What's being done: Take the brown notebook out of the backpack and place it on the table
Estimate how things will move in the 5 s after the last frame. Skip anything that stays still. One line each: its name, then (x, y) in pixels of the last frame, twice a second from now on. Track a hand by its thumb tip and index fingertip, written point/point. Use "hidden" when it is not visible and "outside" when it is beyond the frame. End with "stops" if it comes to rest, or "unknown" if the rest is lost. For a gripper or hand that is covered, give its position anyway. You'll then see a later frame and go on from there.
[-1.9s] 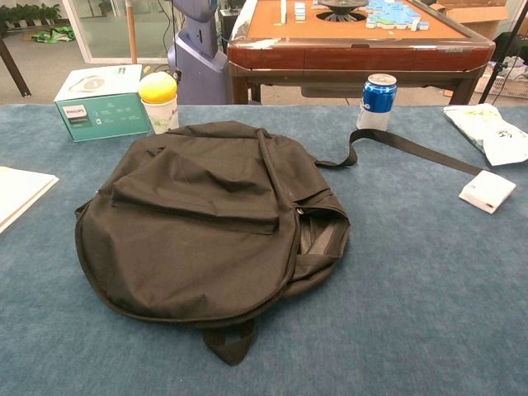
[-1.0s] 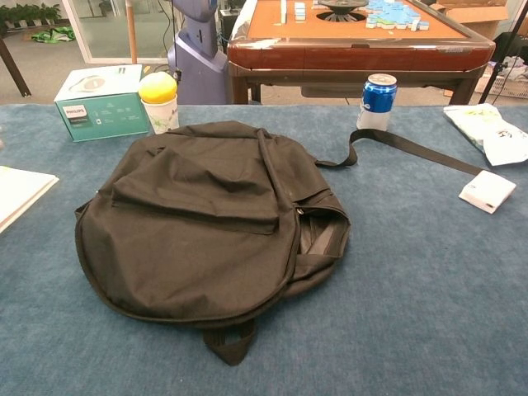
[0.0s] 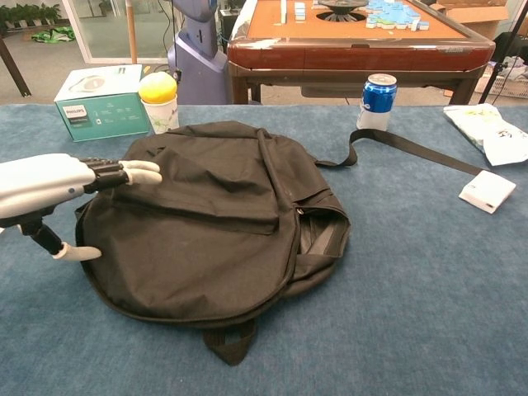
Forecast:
black backpack: (211, 224) (215, 224) (217, 221) (214, 221) (219, 192) (219, 172) (219, 171) (216, 170) (215, 169) (214, 168) (208, 168)
left robot hand: (101, 253)/(162, 179) (117, 261)/(171, 215) (140, 235)/(171, 227) (145, 169)/(171, 163) (141, 116)/(163, 110) (139, 87)/(159, 84) (137, 86)/(158, 82) (127, 86)/(148, 82) (124, 83)/(145, 80) (120, 83)/(141, 80) (115, 84)/(136, 81)
right robot hand: outside outside outside outside outside (426, 257)/(339, 193) (318, 256)/(254, 207) (276, 267)/(221, 215) (263, 262)/(217, 211) (264, 267)/(218, 210) (256, 265)/(211, 210)

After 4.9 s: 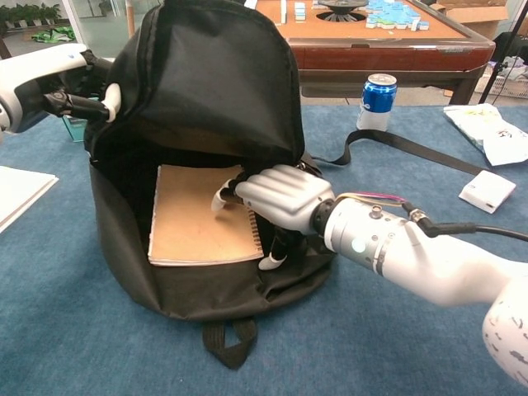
black backpack: (210, 168) (200, 168) (197, 168) (196, 166) (197, 163) (197, 162) (196, 165) (193, 199) (191, 220) stops
brown spiral notebook: (204, 216) (192, 215) (185, 209) (178, 203) (176, 197) (173, 192) (195, 175) (269, 118) (352, 117) (379, 165) (380, 183)
left robot hand: (116, 84)/(137, 81) (113, 86)/(134, 83) (113, 87)/(134, 83) (112, 83)/(133, 80) (109, 77)/(131, 74) (107, 74)/(129, 72) (105, 79)/(126, 77) (110, 103)/(138, 93) (109, 124)/(136, 92) (95, 131)/(119, 88) (78, 130)/(102, 85)
right robot hand: (259, 266)/(214, 210) (244, 260)/(202, 208) (234, 246)/(197, 202) (222, 225)/(201, 205) (216, 203)/(207, 195) (213, 186)/(211, 180) (235, 145)/(234, 136) (340, 49)/(336, 45) (435, 28)/(428, 24) (437, 84)/(430, 79) (421, 101)/(408, 97)

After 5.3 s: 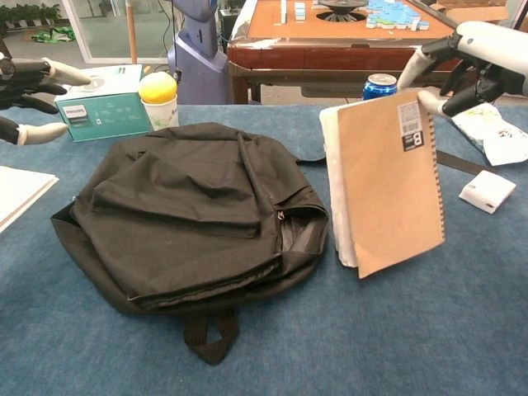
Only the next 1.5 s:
brown spiral notebook: (383, 183) (359, 179) (357, 185) (357, 185)
left robot hand: (68, 126)/(92, 81) (42, 121)/(64, 72) (15, 119)/(38, 66) outside
right robot hand: (418, 94)/(398, 88) (424, 71)/(403, 18) outside outside

